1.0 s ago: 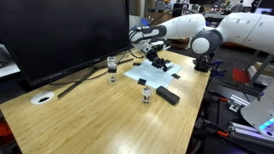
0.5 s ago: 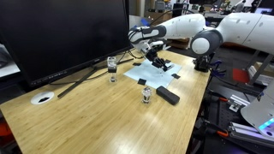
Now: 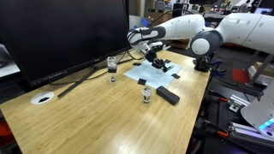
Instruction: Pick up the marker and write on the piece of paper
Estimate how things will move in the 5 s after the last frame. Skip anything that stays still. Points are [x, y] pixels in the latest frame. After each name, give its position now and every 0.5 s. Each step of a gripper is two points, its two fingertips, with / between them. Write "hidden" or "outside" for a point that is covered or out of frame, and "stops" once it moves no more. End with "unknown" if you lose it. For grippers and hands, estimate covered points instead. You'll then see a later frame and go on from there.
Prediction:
black and white marker: [167, 69] [168, 70] [169, 70] [170, 71] [170, 71] [171, 71] [171, 71] [171, 71] [169, 68] [165, 65] [161, 61]
gripper: [167, 71]/[166, 72] [168, 72]/[167, 72] [168, 72]/[167, 73] [169, 73]/[169, 73] [170, 72]/[170, 73] [171, 72]/[171, 73] [173, 72]/[172, 72] [174, 71]/[173, 72] [172, 69]/[171, 70] [168, 62]/[167, 63] [161, 60]/[161, 61]

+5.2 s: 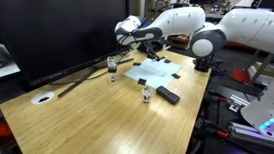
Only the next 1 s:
black and white marker: [159, 59] [160, 60] [164, 69]
gripper: [159, 59]/[159, 60] [161, 60]/[161, 61] [164, 62]/[163, 64]

